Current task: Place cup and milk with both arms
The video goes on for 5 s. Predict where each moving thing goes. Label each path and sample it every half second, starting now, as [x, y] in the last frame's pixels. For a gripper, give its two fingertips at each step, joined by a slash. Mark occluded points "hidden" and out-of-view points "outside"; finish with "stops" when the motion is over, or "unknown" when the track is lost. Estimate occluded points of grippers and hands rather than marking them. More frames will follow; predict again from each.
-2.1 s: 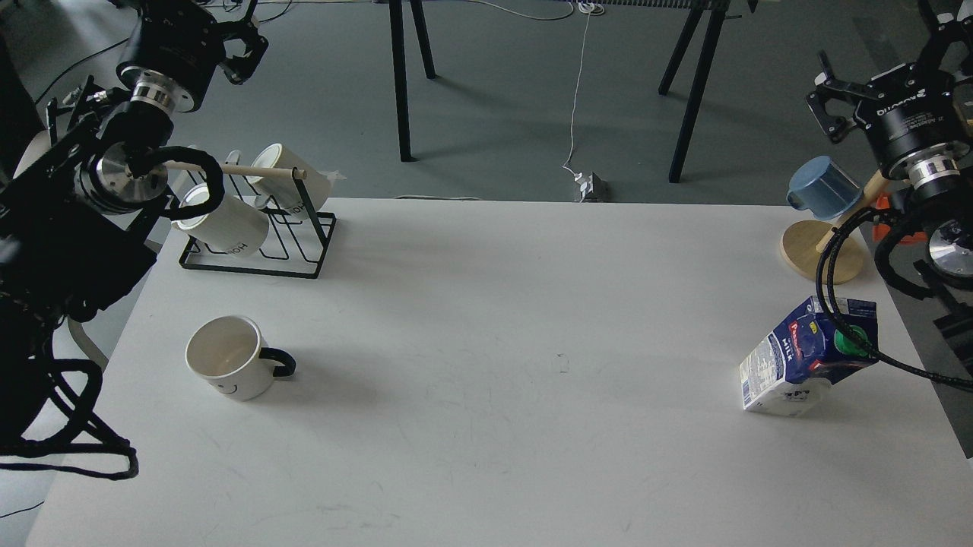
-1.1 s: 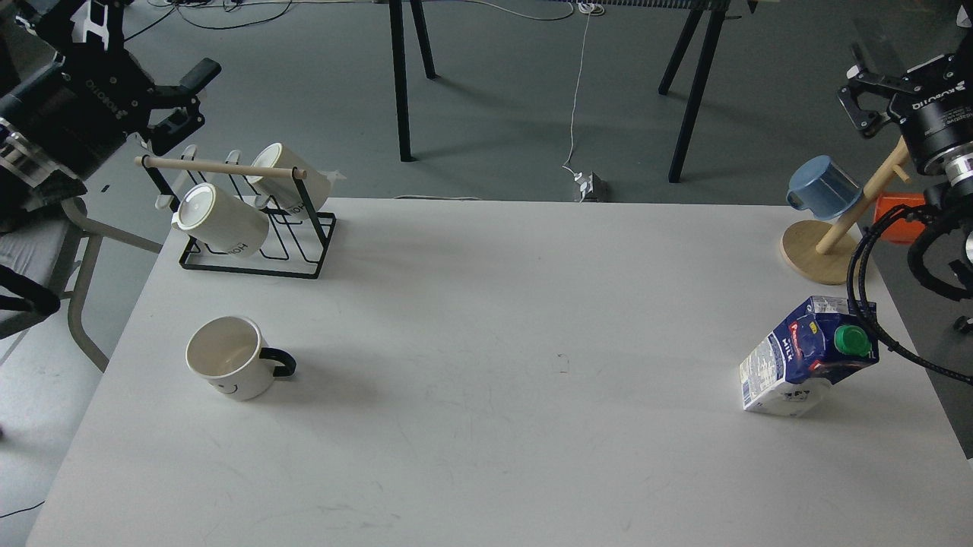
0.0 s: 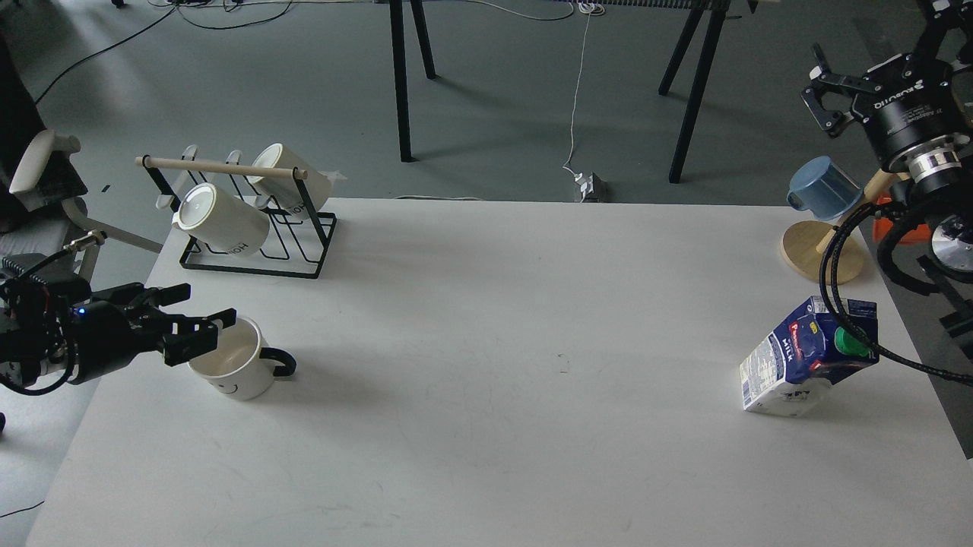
white mug with black handle: [236, 359] [236, 359] [236, 358] [244, 351] [330, 328] [483, 343] [560, 393] [557, 401] [554, 398] stops
robot's left gripper: [226, 308]/[183, 287] [233, 333]/[192, 310] [224, 333]/[196, 318] [203, 326]/[200, 324] [298, 279]/[296, 278] [470, 300]/[468, 297] [539, 344]/[536, 340] [550, 365]/[538, 348] [543, 259]/[504, 241] outside/[415, 40] outside
robot's right gripper: outside/[820, 46] outside/[815, 47] outside/[815, 50] [905, 1]/[815, 51] [906, 0]/[816, 51] outside/[824, 43] outside/[819, 28] outside/[822, 28] outside/[838, 8] outside/[877, 69] outside/[942, 154]

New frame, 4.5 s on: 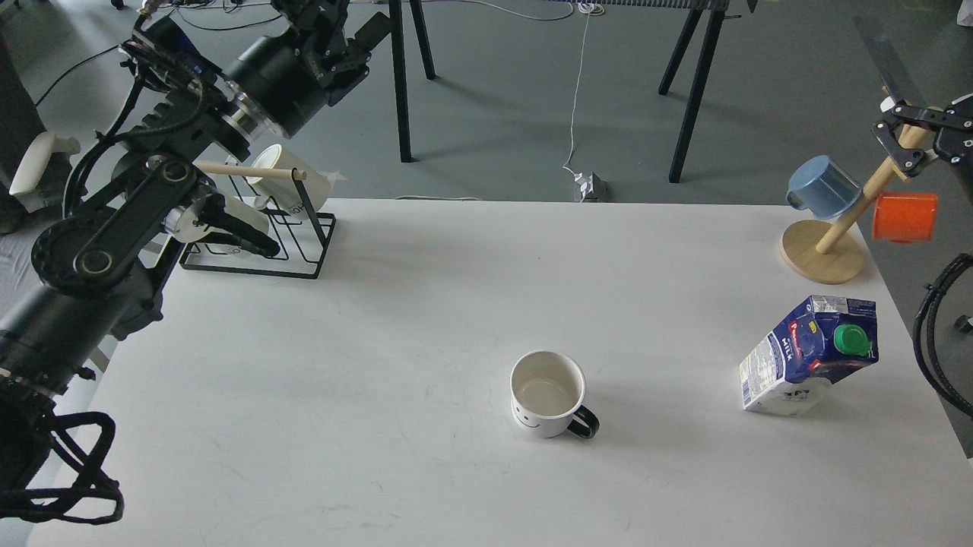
blue and white milk carton with green cap: [806, 356] [806, 356] [806, 356] [806, 356] [806, 356] [804, 352] [802, 350] [802, 355] [797, 351] [748, 349] [682, 351]
robot's left gripper: outside/[399, 30] outside outside outside/[182, 3] outside/[193, 18] outside/[183, 15] outside/[192, 27] outside/[189, 28] outside/[175, 31] outside/[172, 31] outside/[162, 35]
robot's right gripper: outside/[886, 72] outside/[948, 168] outside outside/[908, 419] [860, 431]/[786, 445] [844, 392]/[771, 405] [844, 366]/[769, 376] [844, 358]/[769, 369] [824, 341]/[785, 345] [769, 340]/[732, 348] [630, 348]/[595, 362]

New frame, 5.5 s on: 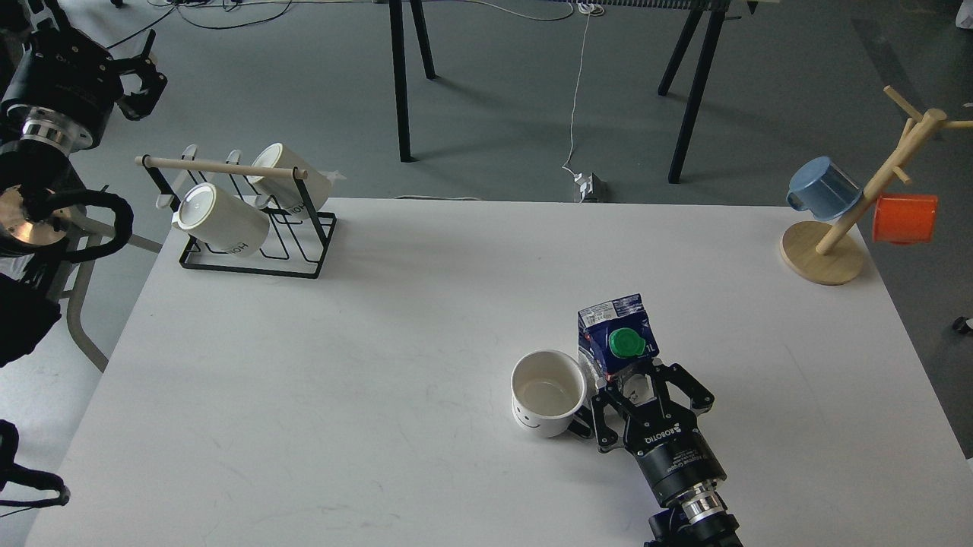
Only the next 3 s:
robot's left gripper: outside/[158, 38] outside/[158, 38] outside/[159, 38] outside/[158, 38] outside/[168, 46] outside/[199, 38] outside/[229, 31]
robot's right gripper: [640, 346]/[589, 366] [660, 350]/[596, 373] [679, 364]/[614, 388] [711, 401]/[646, 430] [923, 262]/[831, 294] outside/[891, 5] outside

